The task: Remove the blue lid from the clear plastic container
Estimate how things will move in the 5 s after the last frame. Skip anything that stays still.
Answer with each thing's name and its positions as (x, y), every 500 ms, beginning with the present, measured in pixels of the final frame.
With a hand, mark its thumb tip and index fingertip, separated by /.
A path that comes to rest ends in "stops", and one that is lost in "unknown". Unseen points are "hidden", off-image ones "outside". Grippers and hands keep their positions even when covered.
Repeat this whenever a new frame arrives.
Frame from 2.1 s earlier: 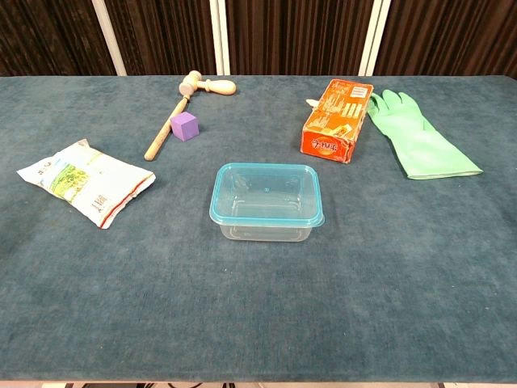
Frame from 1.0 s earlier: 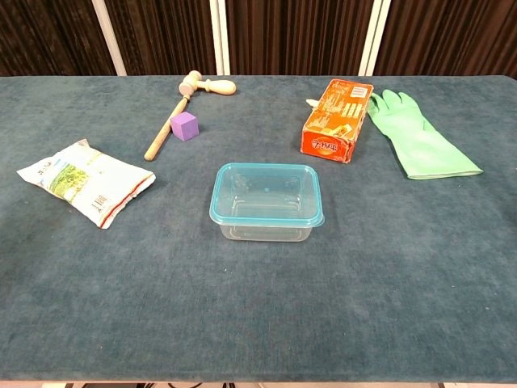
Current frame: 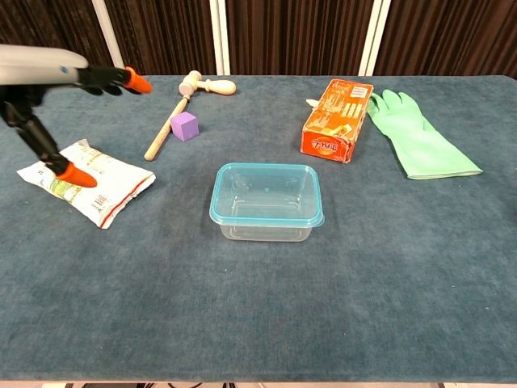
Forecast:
translucent blue lid: (267, 195) (267, 195) (267, 195) (273, 194) (275, 188) (275, 190) (278, 189) (285, 186) (272, 179) (271, 171) (275, 179)
clear plastic container: (266, 203) (266, 203) (266, 203) (272, 199) (274, 197) (275, 198) (277, 197) (284, 192) (271, 186) (270, 178) (274, 186)
left robot hand: (96, 184)/(151, 91) (184, 217)/(219, 132) (230, 222)/(254, 142) (248, 233)/(264, 155) (253, 231)/(269, 154) (254, 232)/(268, 157) (262, 232)/(278, 157) (262, 222)/(297, 148) (247, 216)/(288, 145) (247, 208)/(286, 138) (249, 215)/(292, 147)

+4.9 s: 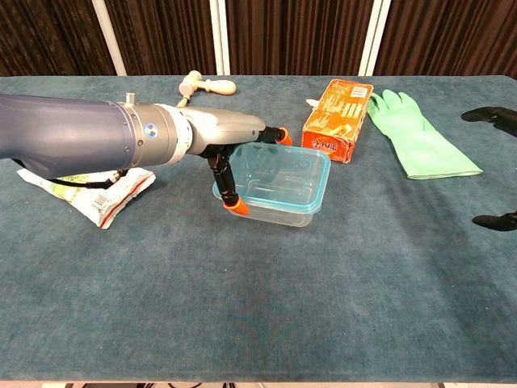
translucent blue lid: (274, 178) (279, 183) (279, 185) (279, 180) (286, 184) stops
clear plastic container: (273, 185) (278, 191) (279, 192) (279, 188) (284, 192) (285, 192) stops
left robot hand: (248, 213)/(291, 145) (254, 220)/(295, 151) (255, 221)/(296, 153) (255, 215)/(295, 150) (262, 218)/(300, 154) (264, 220)/(301, 154) stops
right robot hand: (473, 220)/(461, 117) (422, 226)/(418, 127) (366, 220)/(369, 127) (343, 226)/(349, 133) (334, 224)/(340, 131) (333, 226)/(340, 133) (329, 227)/(338, 136) (326, 227)/(337, 137) (324, 225)/(337, 134) (323, 223)/(336, 131) (322, 220)/(338, 127)

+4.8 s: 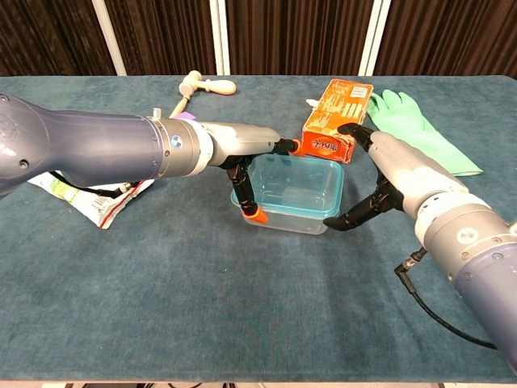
translucent blue lid: (289, 186) (288, 185) (287, 184) (287, 182) (290, 180) (294, 181) (293, 180) (292, 179) (294, 174) (298, 164) (313, 154)
left robot hand: (267, 221)/(303, 155) (266, 221)/(302, 155) (265, 222)/(302, 155) (265, 223)/(302, 156) (267, 224)/(304, 158) (268, 223)/(306, 157) (265, 222)/(305, 156) (263, 221)/(304, 154) (261, 219)/(303, 151) (261, 214)/(303, 145) (263, 208)/(306, 139)
right robot hand: (323, 221)/(338, 129) (322, 217)/(338, 124) (319, 213)/(337, 121) (312, 206)/(335, 115) (307, 202)/(333, 114) (311, 207)/(330, 135) (308, 207)/(318, 168) (305, 208)/(319, 177) (310, 201)/(322, 169) (319, 186)/(328, 159) (336, 162)/(334, 154)

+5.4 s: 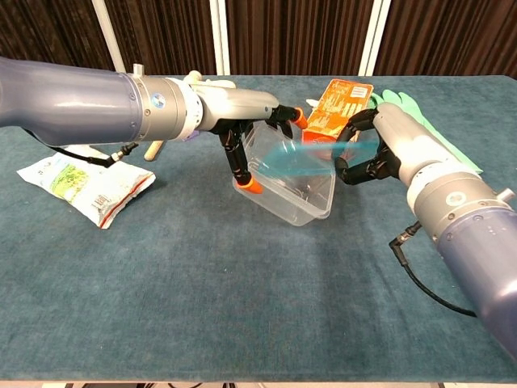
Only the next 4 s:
translucent blue lid: (319, 158) (321, 151) (321, 142) (343, 116) (415, 110) (482, 151) (496, 205) (496, 242) (496, 242)
clear plastic container: (286, 173) (280, 171) (261, 182) stops
left robot hand: (261, 192)/(306, 128) (250, 183)/(296, 116) (242, 167)/(284, 93) (219, 138)/(261, 58) (159, 108)/(200, 18) (84, 104)/(127, 6) (38, 115)/(81, 13) (19, 116)/(61, 11) outside
right robot hand: (338, 159)/(334, 155) (343, 149)/(335, 150) (345, 139)/(337, 141) (366, 114)/(358, 116) (438, 106)/(430, 109) (504, 143)/(497, 127) (515, 170)/(512, 124) outside outside

